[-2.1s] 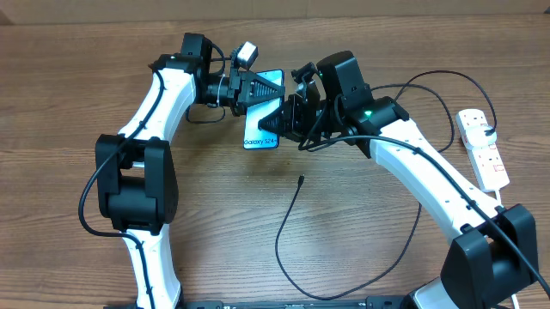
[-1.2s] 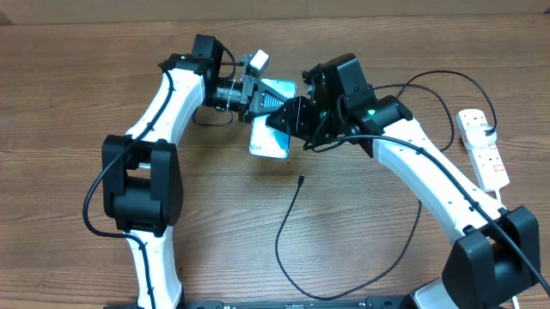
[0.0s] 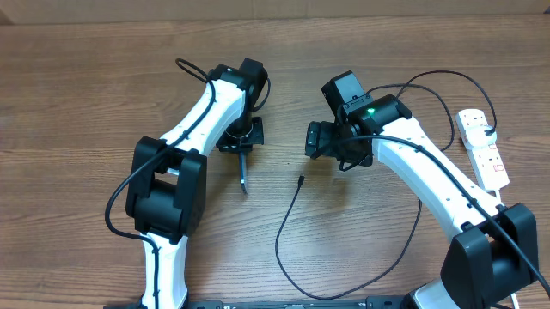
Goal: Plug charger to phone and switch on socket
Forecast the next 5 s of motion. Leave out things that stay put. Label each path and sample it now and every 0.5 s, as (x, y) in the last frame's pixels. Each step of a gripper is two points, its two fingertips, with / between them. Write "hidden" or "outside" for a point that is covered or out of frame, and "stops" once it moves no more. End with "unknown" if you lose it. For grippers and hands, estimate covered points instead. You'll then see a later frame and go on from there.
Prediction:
Galaxy smartphone: (243, 162) (247, 165) (248, 170) (256, 164) (262, 160) (261, 149) (255, 135) (245, 135) stops
robot's left gripper: (242, 153)/(242, 153) (242, 161)/(246, 161) (246, 162)/(246, 162) (269, 157)/(269, 157) (275, 152)/(275, 151) (282, 138)/(283, 138) (258, 126)/(258, 126) (248, 126)/(249, 126) stops
robot's right gripper: (310, 148)/(347, 155) (310, 148)/(348, 155) (308, 148)/(349, 156) (310, 151)/(349, 162) (312, 171)/(342, 184) (318, 178)/(329, 183) (299, 185)/(315, 192) (300, 188)/(312, 193) (300, 181)/(312, 186) (300, 180)/(306, 182) (299, 180)/(305, 183)

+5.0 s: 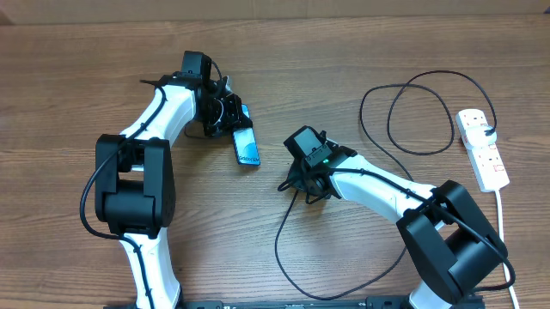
Galaxy smartphone: (244, 135) (244, 135) (244, 135) (242, 136) (236, 143) (242, 142) stops
black charger cable plug: (301, 181) (300, 181) (299, 183) (296, 185) (290, 189) (269, 193) (254, 199) (247, 196) (247, 188) stops
robot's left gripper: (248, 126)/(249, 126) (248, 126)/(249, 126) (248, 126)/(249, 126) (247, 126)/(247, 126) (241, 135)/(241, 135) (257, 131)/(257, 131) (255, 129)/(255, 129) stops
robot's right gripper: (300, 181)/(305, 183) (299, 182)/(305, 185) (301, 186)/(301, 186) (296, 184)/(296, 184) (292, 188)/(292, 188) (267, 195)/(267, 195) (250, 204)/(250, 204) (248, 200)/(248, 200) (248, 192)/(248, 192) (248, 189)/(248, 189) (248, 187)/(248, 187)

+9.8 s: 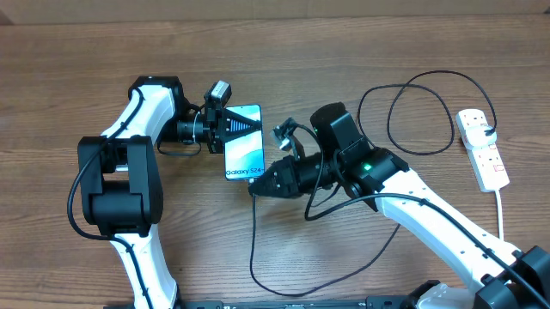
Galaxy smartphone: (244, 142) (244, 142) (244, 142) (243, 141) (243, 141) (243, 141) (244, 141) (244, 141) (242, 140) (242, 140) (235, 134)
black charger cable plug: (252, 185) (251, 193) (246, 190) (247, 185) (246, 183) (244, 182) (245, 183) (243, 182) (244, 182) (244, 182) (273, 195)
robot's left gripper: (259, 127)/(259, 127) (259, 127)/(259, 126) (259, 126)/(259, 126) (259, 126)/(259, 126) (259, 125)/(259, 125) (259, 126)/(259, 126) (259, 126)/(259, 126) (259, 126)/(259, 126) (257, 125)/(257, 125) (257, 125)/(256, 125) (250, 118)/(250, 118)
robot's right gripper: (253, 190)/(253, 190) (252, 198)/(252, 198) (248, 193)/(248, 193) (249, 188)/(249, 188) (246, 186)/(246, 186) (245, 186)/(245, 186) (245, 187)/(245, 187) (246, 189)/(246, 189) (245, 187)/(245, 187) (245, 186)/(245, 186) (270, 200)/(270, 200)

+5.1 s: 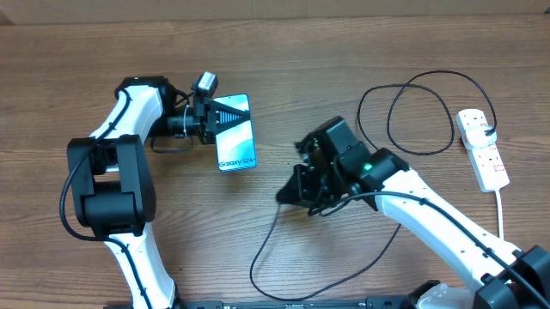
black charger cable plug: (280, 198) (334, 182) (340, 186) (341, 189) (335, 192) (326, 194) (293, 199) (257, 205) (240, 200) (233, 193) (233, 188)
robot's right gripper: (284, 198)/(284, 198) (339, 183)/(339, 183) (341, 188)/(350, 189) (340, 194)/(344, 195) (338, 197)/(338, 197) (331, 197)/(331, 197) (294, 192)/(294, 192) (251, 215)/(251, 215) (240, 208)/(240, 208) (232, 199)/(232, 199) (232, 199)/(232, 199)

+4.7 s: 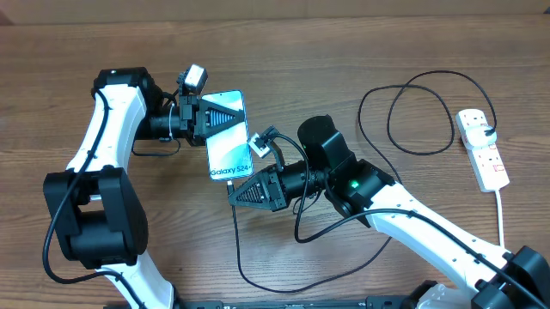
Galaxy smartphone: (227, 135) (228, 134) (229, 134) (228, 133) (227, 132) (226, 130) (231, 133) (238, 140) (238, 140) (237, 138) (237, 135)
robot's left gripper: (242, 117)/(242, 117) (242, 117)/(242, 117) (243, 116)/(243, 116) (243, 116)/(243, 116) (242, 114)/(242, 114) (242, 114)/(242, 114) (241, 112)/(241, 112) (257, 126)/(257, 125) (256, 126)/(256, 126) (254, 121)/(254, 121) (254, 119)/(254, 119)
robot's right gripper: (232, 199)/(232, 199) (234, 198)/(234, 198) (240, 194)/(240, 194) (240, 192)/(240, 192) (238, 189)/(238, 189) (238, 185)/(238, 185) (243, 177)/(243, 177) (246, 158)/(262, 160) (247, 179)/(255, 176) (238, 194)/(243, 192) (239, 191)/(239, 191)

